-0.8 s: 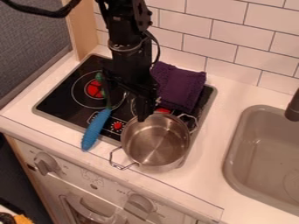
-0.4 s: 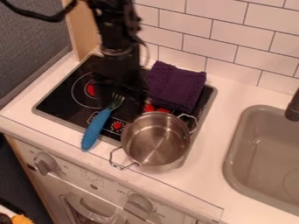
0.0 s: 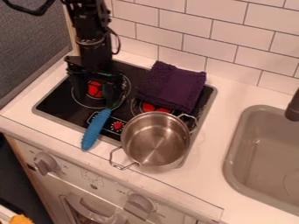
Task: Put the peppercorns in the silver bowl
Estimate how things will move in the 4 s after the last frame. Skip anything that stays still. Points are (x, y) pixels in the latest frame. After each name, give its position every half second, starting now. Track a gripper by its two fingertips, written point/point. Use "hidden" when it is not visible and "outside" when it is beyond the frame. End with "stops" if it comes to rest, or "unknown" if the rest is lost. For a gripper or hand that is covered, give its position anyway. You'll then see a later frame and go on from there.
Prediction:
green peppercorn cluster: (110, 84) (110, 84) (110, 83) (109, 81) hidden hidden (149, 87) (162, 118) (158, 139)
black robot gripper: (81, 97)/(111, 105) (77, 98)/(108, 104) (80, 95)/(107, 100) (88, 91)/(107, 94) (97, 89)/(107, 91) (109, 83)/(118, 85) (133, 112)/(143, 116) (139, 135)/(153, 141) (132, 133)/(161, 145)

